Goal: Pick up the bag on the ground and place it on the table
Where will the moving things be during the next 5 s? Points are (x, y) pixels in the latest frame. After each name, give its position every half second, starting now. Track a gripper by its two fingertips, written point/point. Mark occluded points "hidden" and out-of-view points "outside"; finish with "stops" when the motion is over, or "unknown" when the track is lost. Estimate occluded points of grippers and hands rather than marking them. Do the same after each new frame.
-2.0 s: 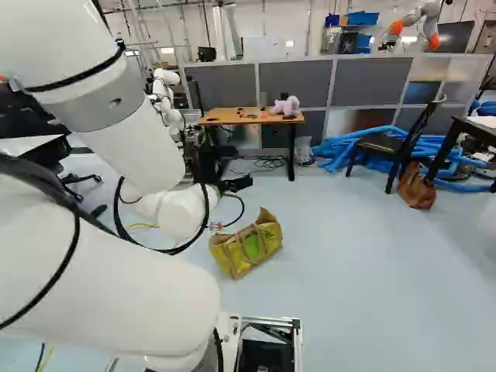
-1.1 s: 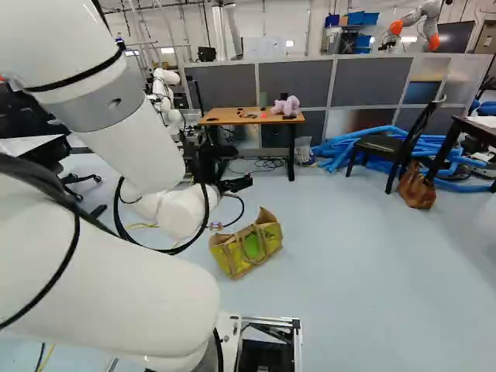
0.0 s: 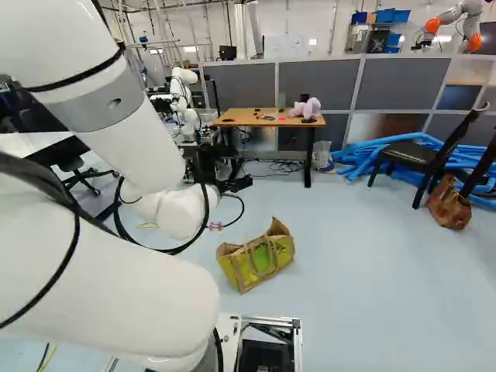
yellow-green tote bag: (257, 258) (256, 263) (255, 270) (254, 275) stops
black two-finger gripper: (251, 179)/(212, 170) (251, 179)/(212, 170) (251, 179)/(212, 170) (251, 179)/(213, 169) (253, 178)/(214, 169) (256, 178)/(217, 168) (258, 180)/(220, 169) (259, 187)/(222, 176) (256, 196)/(221, 184) (254, 204)/(221, 191) (253, 212)/(222, 197)

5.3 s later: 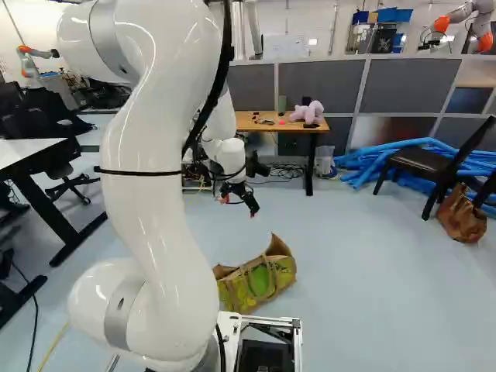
black two-finger gripper: (252, 216)/(222, 202) (253, 222)/(226, 206) (252, 228)/(229, 211) (252, 234)/(232, 215) (251, 239)/(235, 220) (251, 245)/(238, 225) (251, 250)/(239, 230) (251, 254)/(240, 234) (252, 258)/(241, 238) (252, 262)/(241, 242) (253, 266)/(242, 247)

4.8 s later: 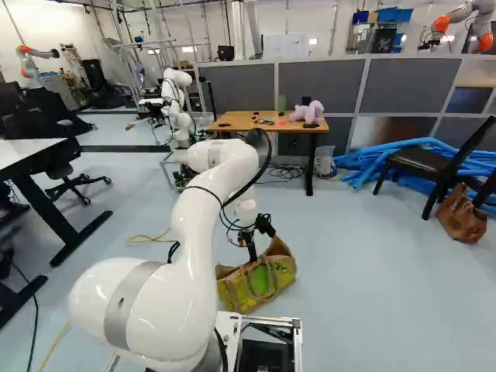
yellow-green tote bag: (253, 277) (253, 277) (253, 277) (253, 276) (252, 275) (251, 271) (251, 266) (251, 260) (250, 256) (249, 251) (247, 247)
black two-finger gripper: (253, 264)/(242, 245) (253, 268)/(242, 249) (253, 271)/(243, 253) (251, 270)/(244, 258) (249, 266)/(246, 262) (248, 263)/(246, 260) (248, 258)/(246, 255) (249, 253)/(246, 251) (248, 249)/(245, 248) (246, 245)/(243, 245) (245, 241)/(242, 241)

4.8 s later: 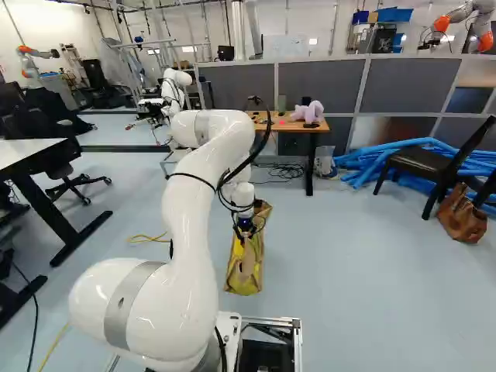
yellow-green tote bag: (247, 249) (247, 244) (246, 239) (246, 234) (246, 227) (245, 219) (245, 211) (243, 204) (242, 197) (241, 189) (239, 183)
black two-finger gripper: (245, 243)/(242, 243) (244, 238)/(241, 238) (244, 233)/(241, 233) (243, 228)/(240, 228) (242, 222)/(239, 222) (241, 214)/(238, 214) (240, 207)/(237, 207) (239, 201)/(236, 201) (238, 193)/(235, 193) (237, 187)/(233, 187) (235, 181)/(232, 181)

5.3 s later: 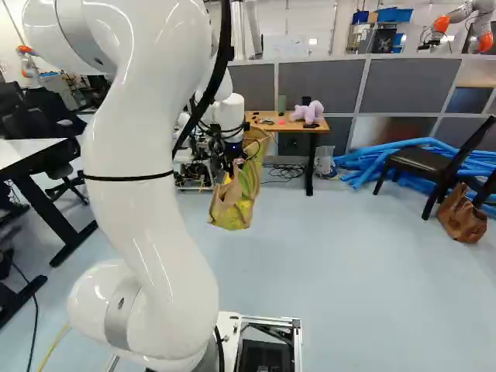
yellow-green tote bag: (238, 180) (236, 174) (234, 169) (233, 163) (231, 157) (230, 151) (228, 145) (227, 138) (225, 132) (224, 125) (223, 118)
black two-finger gripper: (235, 177)/(231, 177) (233, 171)/(229, 171) (231, 164)/(228, 165) (230, 157)/(226, 158) (228, 150)/(224, 150) (226, 141)/(222, 142) (224, 132)/(220, 133) (222, 121)/(217, 121) (220, 109)/(215, 109) (218, 95)/(213, 95) (215, 82)/(211, 82)

